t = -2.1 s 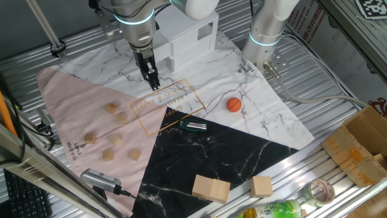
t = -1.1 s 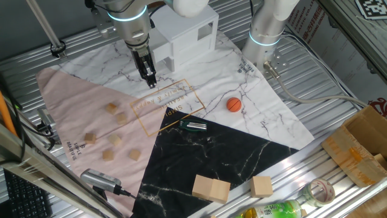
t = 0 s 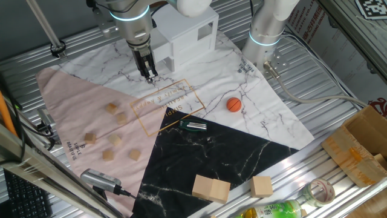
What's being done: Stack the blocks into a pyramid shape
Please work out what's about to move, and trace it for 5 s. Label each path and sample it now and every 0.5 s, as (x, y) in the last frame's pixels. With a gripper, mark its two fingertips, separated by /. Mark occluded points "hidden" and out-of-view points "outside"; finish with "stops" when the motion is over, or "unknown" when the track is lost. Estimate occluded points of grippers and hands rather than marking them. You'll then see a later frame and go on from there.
gripper: (149, 81)/(149, 81) (149, 81)/(149, 81) (149, 81)/(149, 81) (149, 81)/(149, 81) (149, 81)/(149, 81) (150, 82)/(150, 82) (136, 90)/(136, 90) (118, 107)/(118, 107) (103, 123)/(103, 123) (98, 124)/(98, 124) (93, 128)/(93, 128)

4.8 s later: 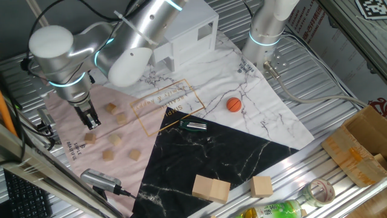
gripper: (94, 127)/(94, 127) (92, 128)/(92, 128) (92, 128)/(92, 128) (92, 129)/(92, 129) (92, 129)/(92, 129) (93, 128)/(93, 128) (92, 131)/(92, 131) (88, 134)/(88, 134) (88, 134)/(88, 134) (87, 137)/(87, 137) (87, 138)/(87, 138)

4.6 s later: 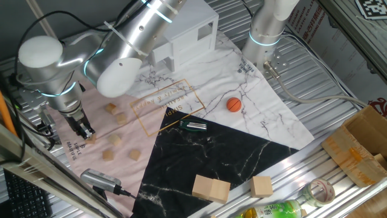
gripper: (87, 138)/(87, 138) (87, 139)/(87, 139) (87, 140)/(87, 140) (88, 139)/(88, 139) (87, 140)/(87, 140) (88, 139)/(88, 139) (91, 140)/(86, 139) (93, 139)/(88, 138) (93, 139)/(88, 138) (96, 139)/(84, 137) (97, 139)/(84, 136)

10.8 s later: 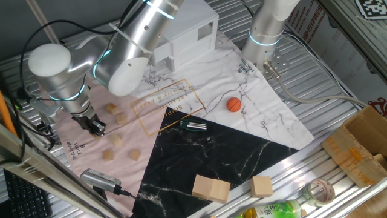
small wooden cube: (99, 133) (101, 131) (104, 129) stops
gripper: (100, 135)/(95, 132) (104, 130)/(99, 127) (104, 131)/(100, 127) (104, 131)/(101, 126) (104, 130)/(101, 125) (106, 129)/(103, 125) (107, 129)/(101, 126) stops

